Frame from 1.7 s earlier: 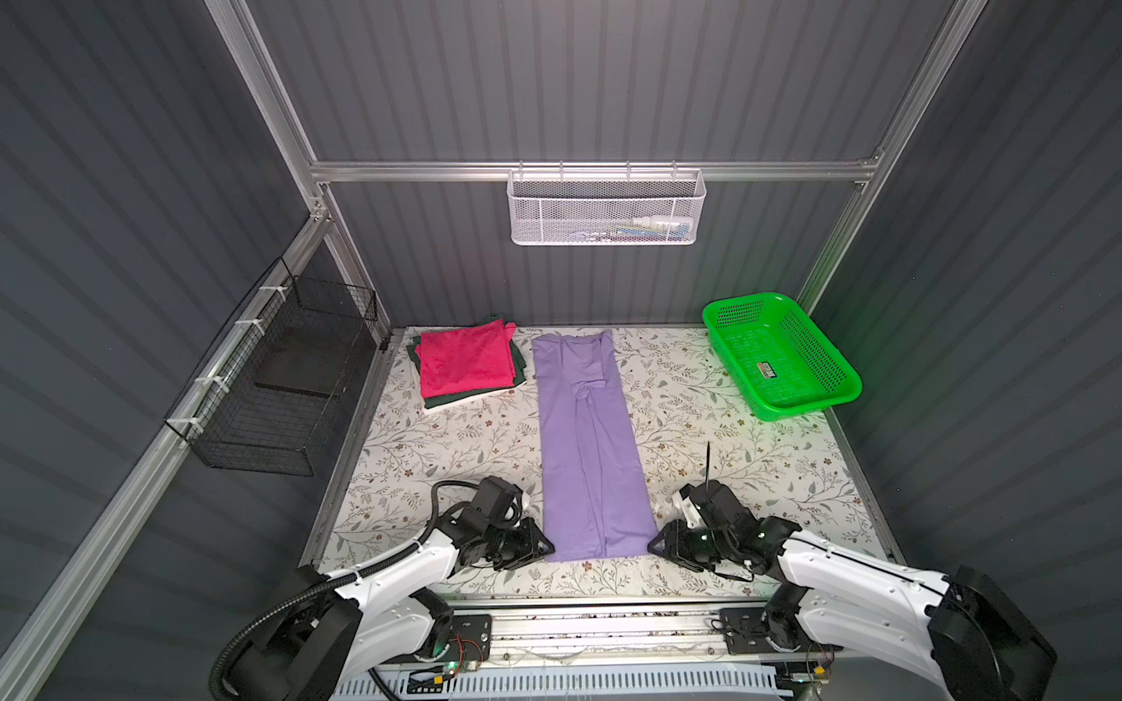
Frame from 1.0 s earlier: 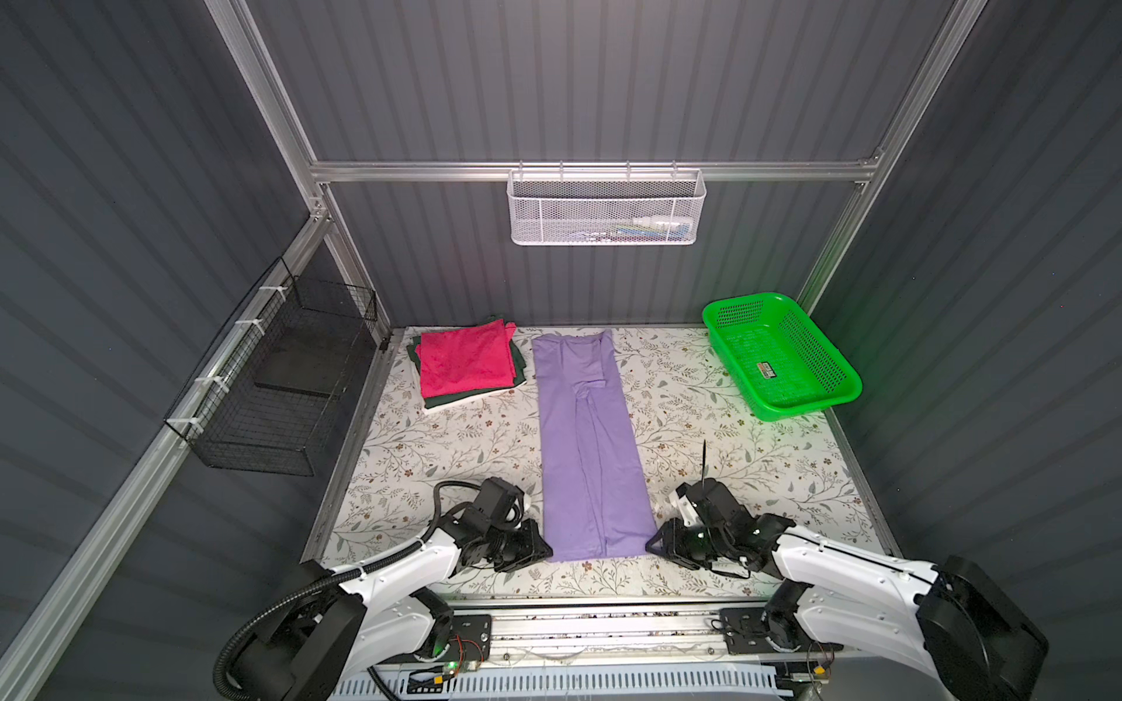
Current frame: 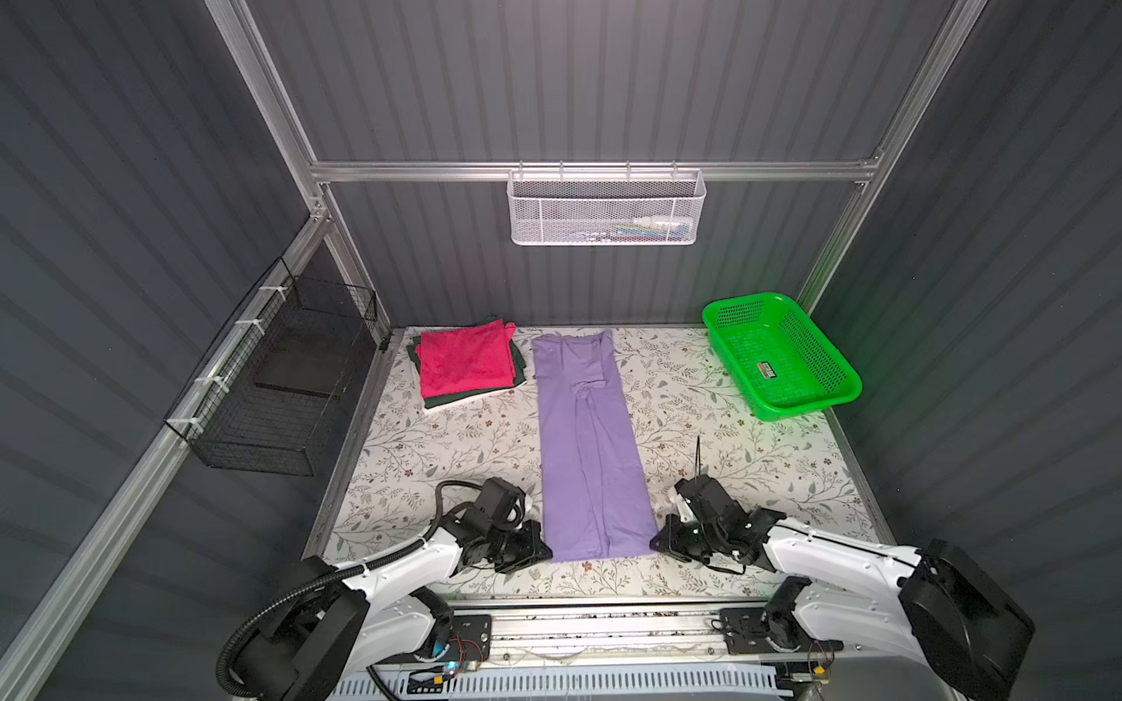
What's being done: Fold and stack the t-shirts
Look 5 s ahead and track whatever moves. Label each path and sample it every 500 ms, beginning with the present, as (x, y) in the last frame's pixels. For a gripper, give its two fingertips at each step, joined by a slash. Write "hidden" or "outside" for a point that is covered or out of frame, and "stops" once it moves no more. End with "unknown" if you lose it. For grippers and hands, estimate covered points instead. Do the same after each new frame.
purple t-shirt: (589, 449) (590, 448) (590, 447) (591, 446) (590, 436) (589, 429) stops
left gripper: (549, 557)/(552, 554) (547, 548)/(550, 544) (545, 538)/(547, 535) (544, 527)/(546, 523) (552, 488)/(553, 483) (552, 451)/(550, 446) (550, 432)/(548, 427) (555, 427)/(554, 421) (568, 439)/(569, 432) (580, 451)/(585, 443) (584, 443)/(588, 434)
right gripper: (652, 549)/(649, 545) (652, 540)/(649, 536) (651, 531)/(649, 527) (650, 520)/(648, 516) (645, 485)/(643, 481) (640, 456)/(639, 452) (635, 438)/(633, 433) (631, 431)/(629, 425) (628, 447)/(625, 440) (625, 463)/(620, 455) (622, 476)/(616, 468)

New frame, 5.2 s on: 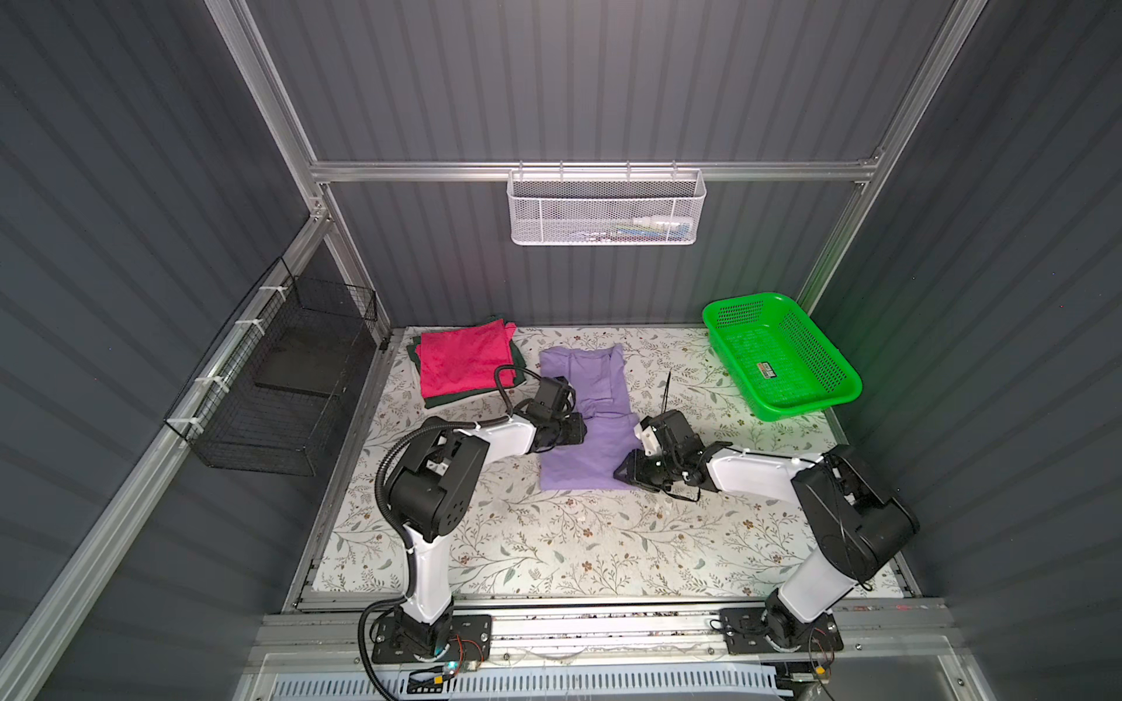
purple t-shirt: (587, 421) (587, 421) (587, 421) (587, 421) (587, 421) (587, 421) (587, 421) (587, 421) (587, 421) (589, 428) (593, 458)
left gripper: (584, 435)/(586, 426) (566, 408)/(570, 398) (557, 412)/(559, 402) (554, 421)/(558, 412) (549, 424)/(552, 415) (564, 478)/(575, 468) (550, 501)/(559, 494) (547, 496)/(552, 489) (546, 491)/(551, 484) (543, 497)/(545, 494) (542, 530)/(543, 526)
right gripper: (621, 480)/(614, 473) (622, 484)/(617, 478) (617, 451)/(610, 443) (612, 428)/(605, 421) (624, 426)/(619, 419) (633, 471)/(628, 463) (640, 487)/(635, 480) (642, 489)/(636, 482) (642, 491)/(637, 486) (643, 500)/(640, 496) (652, 535)/(649, 531)

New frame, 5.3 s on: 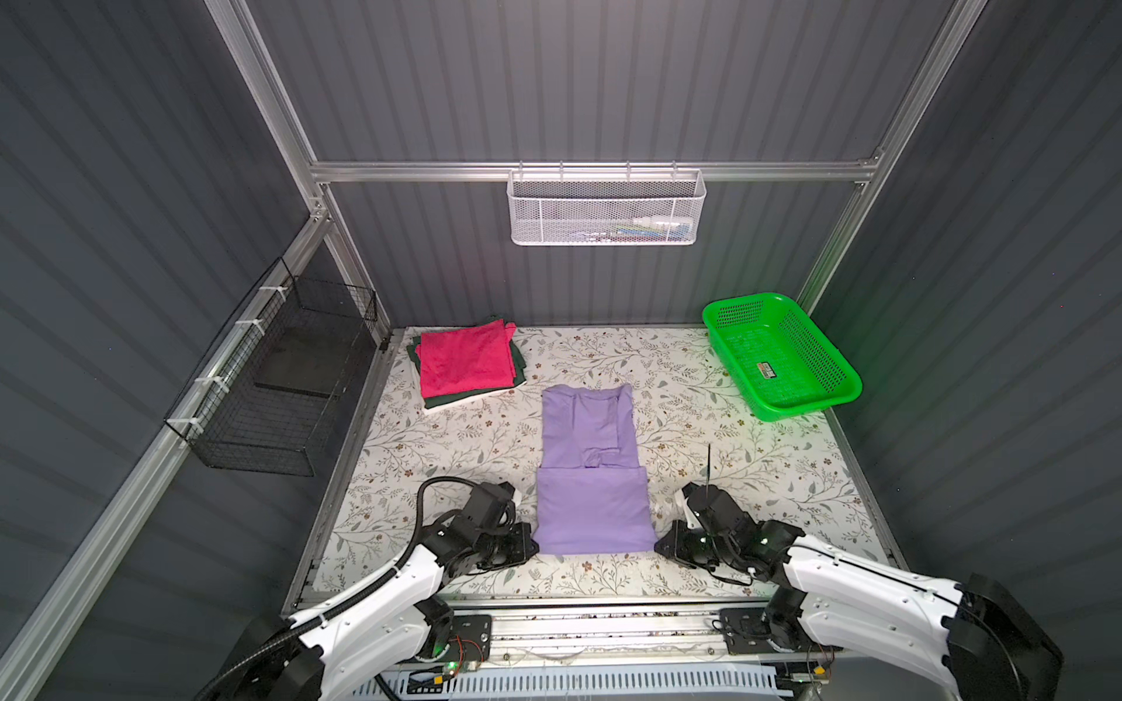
purple t-shirt: (591, 473) (591, 459) (591, 446) (590, 437) (589, 433) (588, 429) (587, 426) stops
left gripper: (536, 550)/(538, 547) (540, 516)/(542, 512) (542, 486)/(543, 482) (539, 454)/(538, 449) (538, 426)/(536, 421) (541, 407)/(539, 401) (543, 387)/(542, 382) (546, 387)/(547, 380) (553, 396)/(559, 385) (555, 398)/(562, 384) (546, 407)/(553, 393)
right gripper: (656, 550)/(654, 547) (654, 522)/(653, 518) (654, 490)/(652, 487) (651, 458)/(649, 454) (647, 435)/(645, 429) (643, 418)/(642, 413) (640, 401)/(638, 396) (636, 399)/(633, 393) (621, 400)/(614, 391) (614, 395)/(605, 384) (623, 398)/(616, 387)

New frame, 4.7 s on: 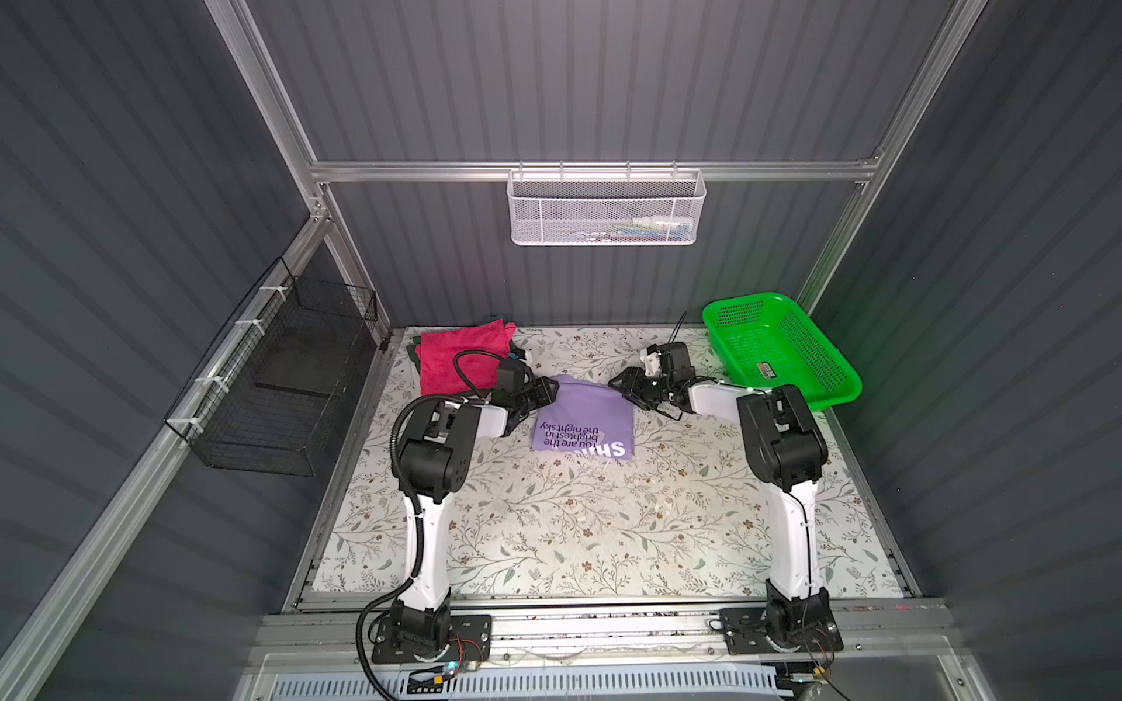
purple t-shirt: (584, 421) (584, 421) (584, 421) (584, 421) (584, 421) (584, 421) (584, 421) (584, 421) (586, 419) (582, 404) (559, 379)
left gripper: (552, 396)/(559, 382) (542, 414)/(549, 400) (559, 452)/(568, 440) (572, 452)/(582, 440) (585, 453)/(596, 441) (565, 433)/(575, 421) (542, 416)/(551, 406) (547, 414)/(556, 406) (559, 414)/(566, 407) (559, 390)/(564, 385) (553, 363)/(557, 358)
right gripper: (617, 393)/(608, 382) (628, 401)/(621, 391) (605, 442)/(596, 431) (629, 449)/(621, 438) (637, 436)/(628, 426) (618, 424)/(608, 415) (603, 421)/(593, 412) (603, 422)/(593, 414) (604, 422)/(593, 412) (608, 422)/(594, 406) (613, 456)/(591, 426)

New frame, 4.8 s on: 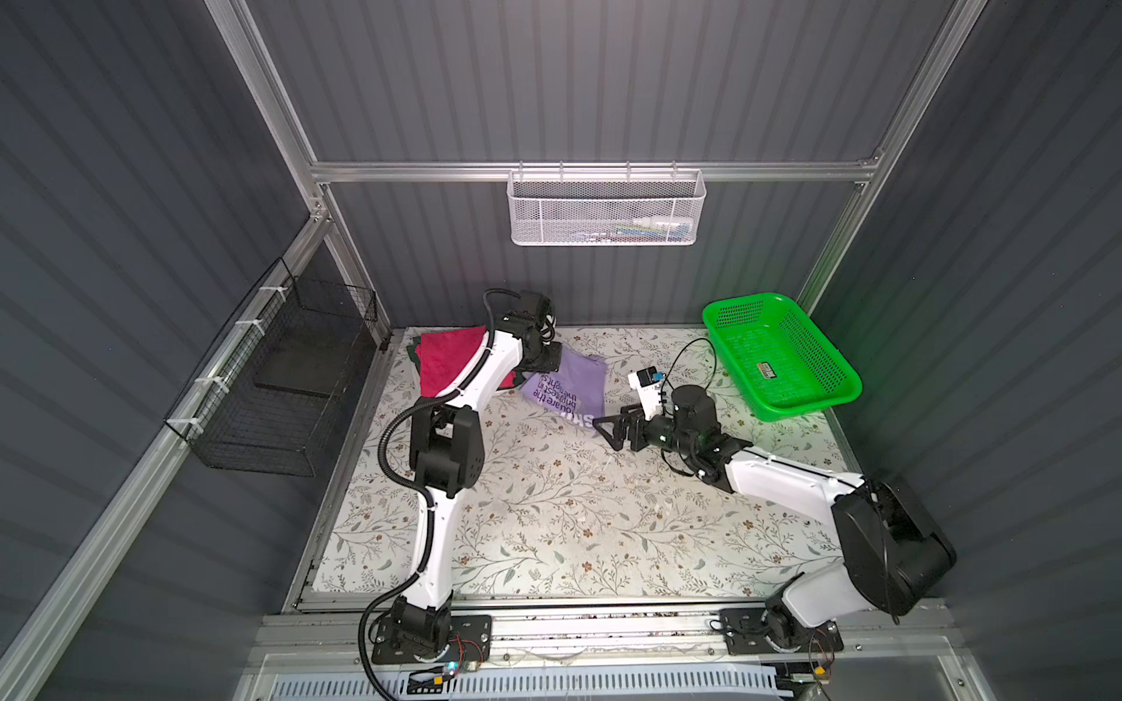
purple t-shirt: (566, 384) (545, 368) (529, 356) (514, 348) (498, 344) (485, 343) (474, 344) stops
left gripper: (556, 368)/(559, 363) (548, 354)/(553, 350) (539, 343)/(544, 339) (518, 338)/(523, 334) (494, 335)/(499, 332) (475, 337)/(480, 333) (460, 342)/(466, 339) (455, 343)/(461, 340) (447, 341)/(454, 338) stops
right gripper: (615, 449)/(593, 421) (610, 469)/(587, 438) (605, 480)/(583, 446) (602, 479)/(580, 444) (599, 481)/(576, 447) (597, 483)/(574, 450) (595, 485)/(573, 452) (594, 486)/(570, 454) (592, 487)/(567, 456) (589, 488)/(562, 458) (586, 490)/(559, 460)

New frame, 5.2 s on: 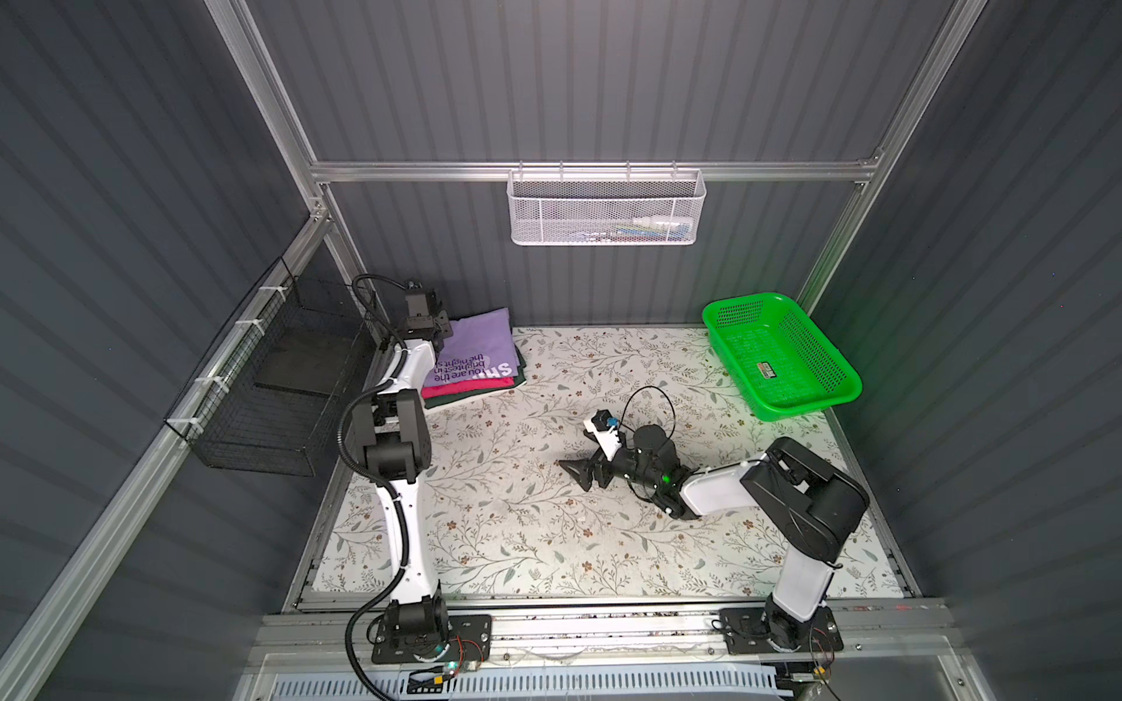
left gripper: (442, 338)/(451, 331) (449, 349)/(458, 342) (451, 328)/(461, 321) (501, 338)/(512, 331) (486, 382)/(497, 376) (470, 426)/(483, 421) (454, 470)/(468, 466) (461, 461)/(477, 457) (465, 450)/(480, 449) stops
right gripper: (586, 491)/(558, 461) (584, 491)/(556, 463) (584, 492)/(556, 463) (584, 492)/(556, 464) (628, 478)/(613, 445) (673, 463)/(670, 425) (717, 449)/(728, 405) (737, 459)/(751, 428) (731, 446)/(739, 416) stops

